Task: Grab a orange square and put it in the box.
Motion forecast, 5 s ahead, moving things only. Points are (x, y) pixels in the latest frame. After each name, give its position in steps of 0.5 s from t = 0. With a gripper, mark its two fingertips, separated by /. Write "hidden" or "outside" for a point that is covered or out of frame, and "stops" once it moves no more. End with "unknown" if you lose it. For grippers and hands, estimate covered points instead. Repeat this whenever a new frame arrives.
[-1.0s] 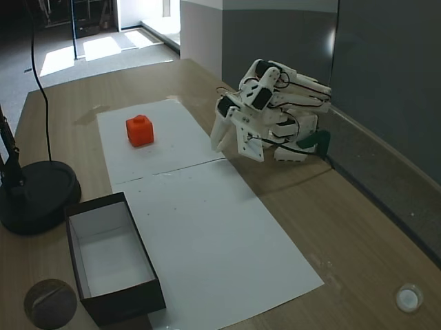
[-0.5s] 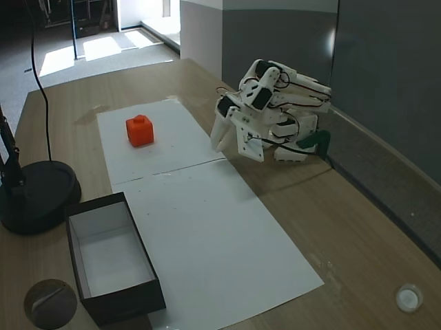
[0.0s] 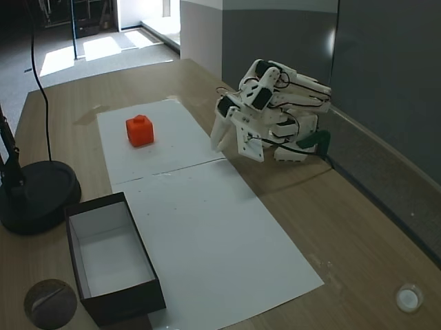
orange cube: (140, 131) (140, 131) (140, 131) (140, 131) (140, 131) (137, 130) (120, 114) (120, 106) (113, 149) (105, 193) (109, 217)
white robot gripper: (214, 150)/(218, 151) (166, 79)/(183, 107) (154, 45)/(174, 82) (140, 78)/(165, 104) (125, 112)/(157, 126) (123, 123)/(148, 129) (101, 104)/(130, 114) (102, 86)/(141, 106) (93, 135)/(132, 145) (85, 184)/(123, 184) (81, 182)/(124, 188)

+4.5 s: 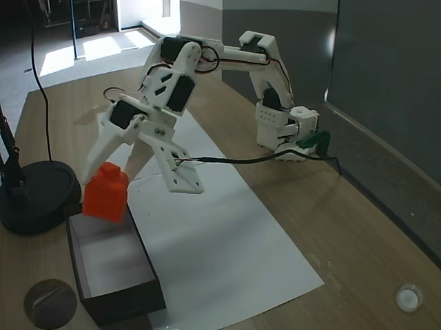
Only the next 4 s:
orange cube: (105, 193) (109, 217) (113, 240) (115, 255) (107, 258) (103, 260) stops
white robot gripper: (85, 184)/(123, 184) (81, 182)/(124, 188) (77, 180)/(126, 192) (79, 182)/(126, 194) outside outside outside outside (191, 138)/(194, 140)

